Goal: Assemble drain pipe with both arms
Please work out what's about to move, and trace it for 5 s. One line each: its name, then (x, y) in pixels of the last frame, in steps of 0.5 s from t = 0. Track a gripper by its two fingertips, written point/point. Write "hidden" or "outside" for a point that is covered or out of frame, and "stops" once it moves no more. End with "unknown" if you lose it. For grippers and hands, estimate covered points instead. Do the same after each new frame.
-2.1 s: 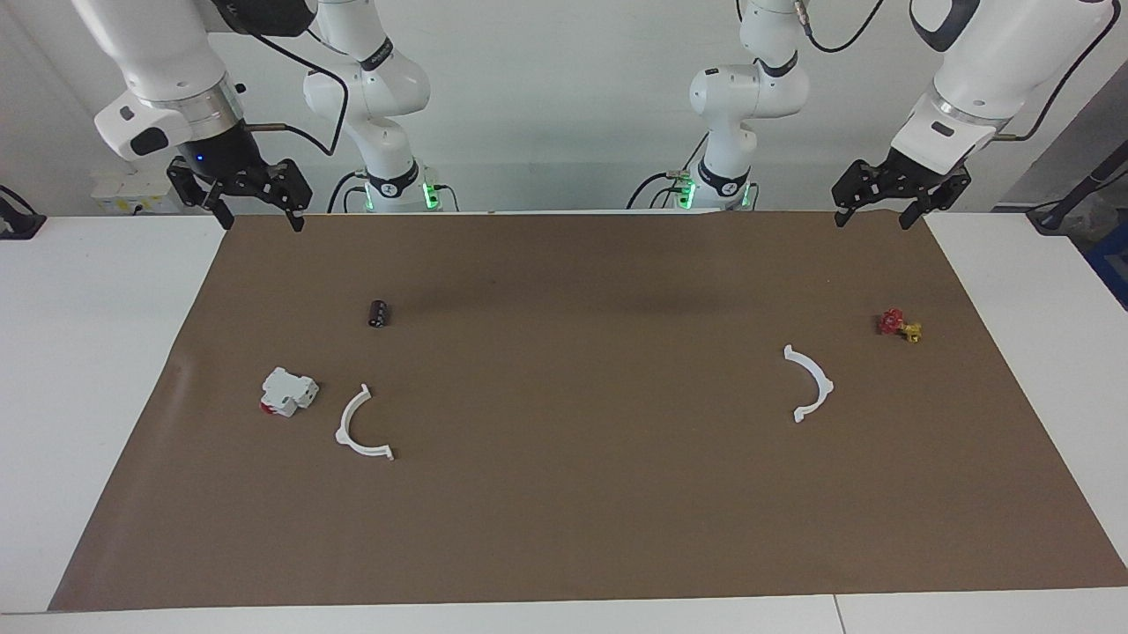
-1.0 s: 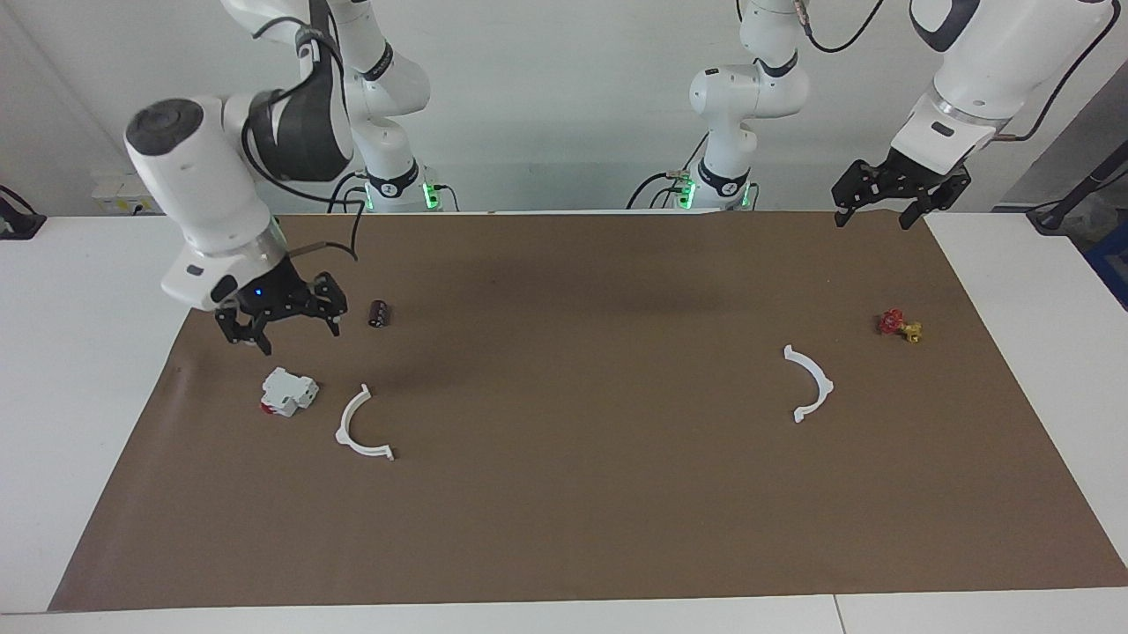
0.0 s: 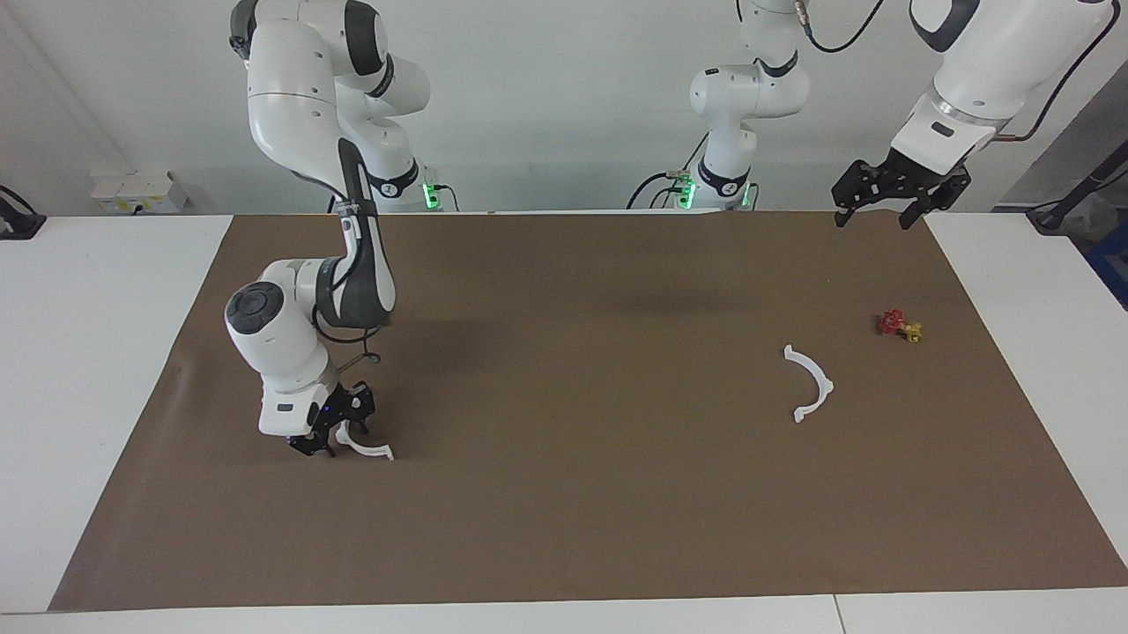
white half-ring pipe clamp: (359, 424) (365, 422) (415, 405) (515, 374) (560, 358) stops
white half-ring pipe clamp: (811, 382) (811, 382) (811, 382) (811, 382) (811, 382) (811, 382) (811, 382) (811, 382) (811, 382) (799, 377) (725, 377)
robot's left gripper: (844, 221)/(904, 222) (843, 221)/(904, 222) (843, 221)/(904, 222) (845, 223)/(905, 224) (836, 266)/(892, 267) (825, 332)/(876, 331) (823, 374)/(867, 372) (816, 388)/(857, 390) (814, 390)/(849, 391) (814, 382)/(824, 382) (737, 380)/(747, 380)
robot's right gripper: (330, 452)/(363, 430) (344, 442)/(354, 435) (384, 426)/(395, 421) (507, 380)/(517, 377) (540, 365)/(550, 363) (537, 368)/(546, 367) (527, 369)/(556, 364) (459, 342)/(514, 341) (332, 312)/(390, 320) (253, 255)/(315, 261) (237, 225)/(301, 232)

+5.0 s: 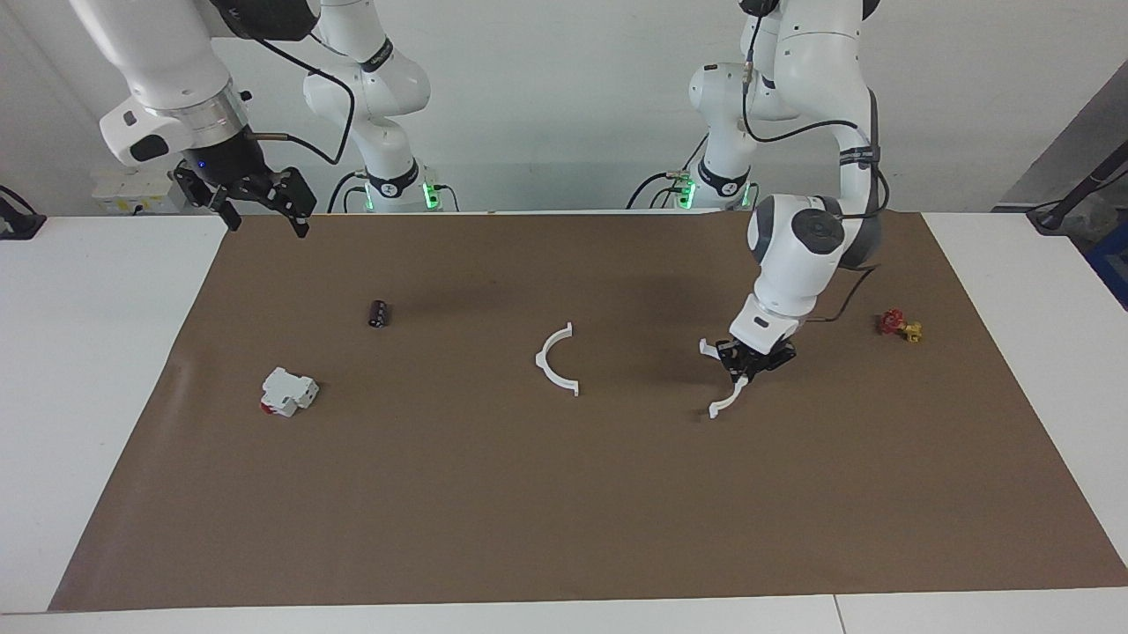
white half-ring pipe clamp: (724, 377) (656, 368) (616, 360) (603, 356) (597, 356) stops
robot's left gripper: (737, 380)/(747, 380) (668, 368)/(678, 367) (623, 359)/(633, 358) (613, 356)/(623, 355) (607, 354)/(617, 353) (605, 357)/(615, 356) (604, 358)/(614, 357) (604, 359)/(614, 358) (604, 359)/(614, 358) (593, 359)/(625, 356) (586, 362)/(621, 359)
robot's right gripper: (237, 226)/(301, 232) (212, 227)/(275, 233) stops

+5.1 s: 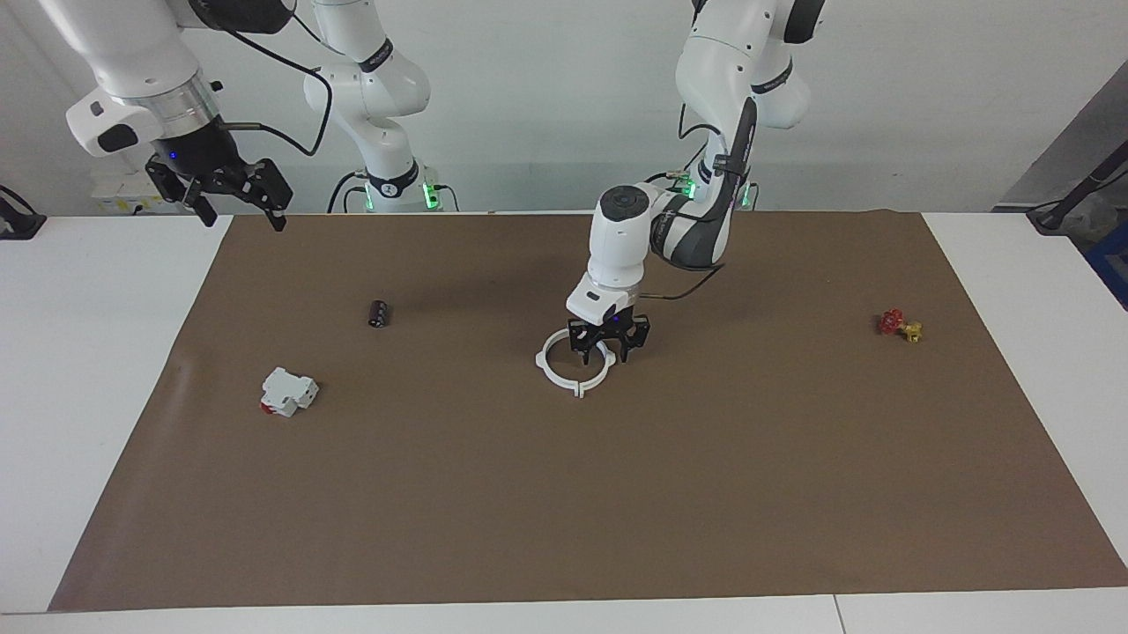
robot's left gripper: (586, 362)/(621, 360) (584, 362)/(619, 359) (583, 361)/(617, 359) (581, 361)/(616, 359) (579, 360)/(614, 358) (576, 359)/(612, 356) (575, 359)/(621, 356) (657, 338)/(707, 334) (742, 307)/(794, 311) (846, 268)/(906, 275) (867, 234)/(932, 242)

